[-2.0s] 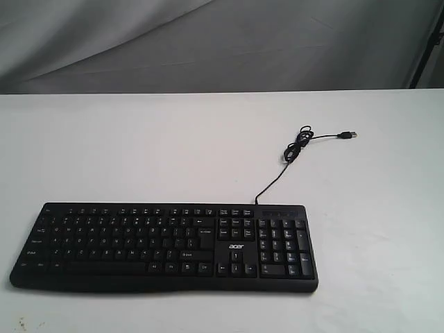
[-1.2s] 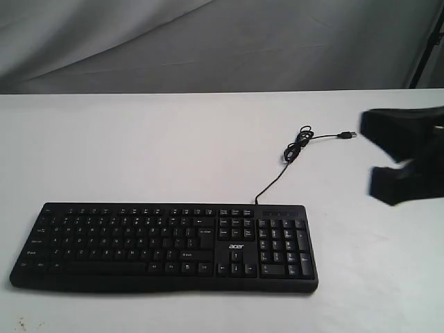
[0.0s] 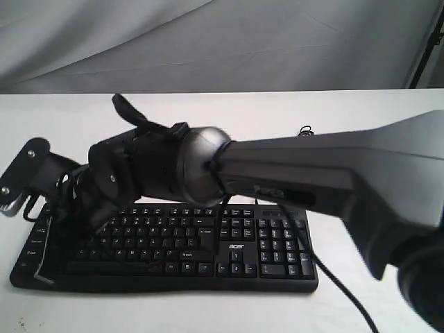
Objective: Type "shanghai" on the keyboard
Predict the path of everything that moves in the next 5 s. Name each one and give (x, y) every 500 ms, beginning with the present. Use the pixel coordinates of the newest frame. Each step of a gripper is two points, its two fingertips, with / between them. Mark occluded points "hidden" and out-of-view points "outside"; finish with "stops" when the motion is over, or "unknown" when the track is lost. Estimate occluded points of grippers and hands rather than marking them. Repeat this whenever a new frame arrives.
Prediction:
robot's right gripper: (60, 227)/(60, 227) (55, 232)/(55, 232) (59, 231)/(59, 231) (57, 237)/(57, 237) (59, 239)/(59, 239) (51, 230)/(51, 230) (113, 234)/(113, 234) (112, 232)/(112, 232) (111, 239)/(111, 239) (109, 238)/(109, 238) (35, 229)/(35, 229)

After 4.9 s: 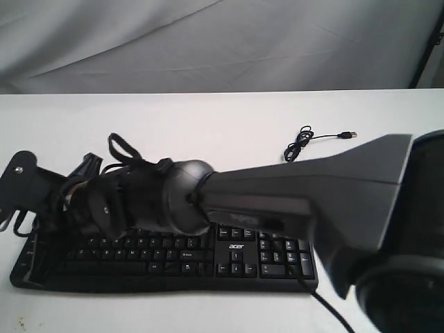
robot's right gripper: (40, 222)/(40, 222) (40, 238)/(40, 238) (41, 233)/(41, 233) (46, 238)/(46, 238) (46, 240)/(46, 240) (67, 220)/(67, 220) (115, 240)/(115, 240) (111, 245)/(111, 245) (114, 249)/(114, 249) (115, 250)/(115, 250) (92, 235)/(92, 235)

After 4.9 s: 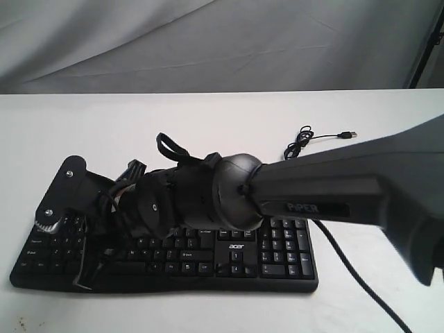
robot's right gripper: (88, 228)/(88, 228) (97, 239)/(97, 239) (98, 239)/(98, 239) (98, 239)/(98, 239) (98, 239)/(98, 239) (95, 239)/(95, 239) (113, 234)/(113, 234) (114, 234)/(114, 234) (107, 237)/(107, 237) (109, 239)/(109, 239) (59, 222)/(59, 222)

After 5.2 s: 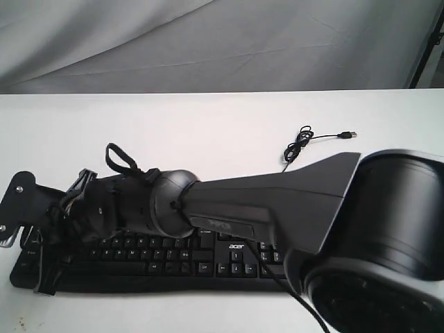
robot's right gripper: (44, 238)/(44, 238) (43, 238)/(43, 238) (46, 240)/(46, 240) (99, 212)/(99, 212) (147, 217)/(147, 217) (132, 225)/(132, 225) (132, 226)/(132, 226) (133, 230)/(133, 230) (133, 231)/(133, 231) (141, 190)/(141, 190) (177, 209)/(177, 209)

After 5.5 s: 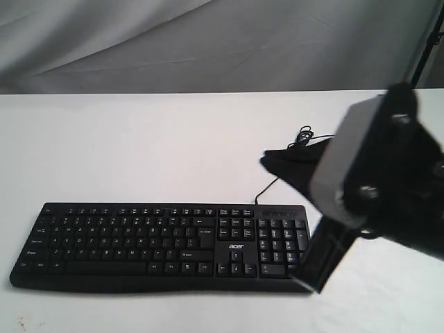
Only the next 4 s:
robot's right gripper: (263, 160)/(263, 160) outside outside outside outside outside outside stops

